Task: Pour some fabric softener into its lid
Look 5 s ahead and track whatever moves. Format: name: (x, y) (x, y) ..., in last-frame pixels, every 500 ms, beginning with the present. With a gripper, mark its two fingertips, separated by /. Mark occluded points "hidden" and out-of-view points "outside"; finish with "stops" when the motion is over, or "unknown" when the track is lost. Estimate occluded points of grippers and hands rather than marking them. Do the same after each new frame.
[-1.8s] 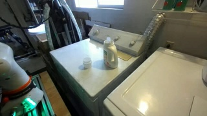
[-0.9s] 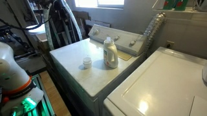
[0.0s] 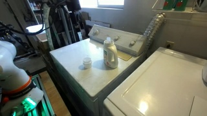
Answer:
gripper: (80, 32)/(83, 30) (94, 48)/(102, 42) (105, 55)/(114, 48) (106, 54)/(115, 47) (110, 58)/(118, 50) (112, 58)/(120, 51) (112, 58)/(119, 51) (114, 57)/(117, 54) (114, 56)/(115, 56) (114, 55)/(114, 54) (115, 51)/(115, 51)

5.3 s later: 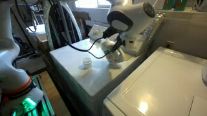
white fabric softener bottle: (113, 51) (113, 51) (114, 51) (112, 51) (111, 51) (109, 52) (109, 53) (110, 54) (107, 53) (106, 55) (107, 56)
gripper: (114, 50)/(114, 50) (113, 49)/(113, 49) (113, 47)/(113, 47) (112, 45)/(112, 45) (110, 46)/(110, 46) (108, 48)/(108, 48) (108, 50)/(108, 50) (109, 50)/(109, 50) (106, 50)/(106, 50) (105, 51)/(105, 51) (106, 53)/(106, 53)

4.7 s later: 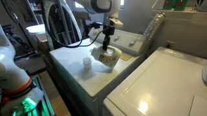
white fabric softener bottle: (106, 56) (108, 56) (106, 56) (104, 55) (104, 56) (103, 56) (103, 56) stops
gripper: (105, 53)/(105, 53) (107, 53)/(107, 53) (105, 51)/(105, 51) (103, 52)/(103, 52) (103, 53)/(103, 53) (103, 53)/(103, 53) (103, 54)/(103, 54) (103, 54)/(103, 54) (103, 54)/(103, 54) (102, 55)/(102, 55) (102, 55)/(102, 55)

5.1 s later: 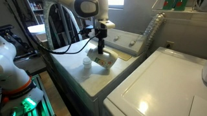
white fabric softener bottle: (102, 57) (103, 57) (105, 55) (108, 54) (109, 54) (110, 55) (111, 56) (111, 56) (109, 56) stops
gripper: (102, 56)/(102, 56) (102, 56)/(102, 56) (104, 54)/(104, 54) (107, 53)/(107, 53) (108, 53)/(108, 53) (110, 55)/(110, 55) (111, 58)/(111, 58) (112, 59)/(112, 59) (111, 60)/(115, 56) (110, 60)/(116, 57) (111, 52)/(119, 51)

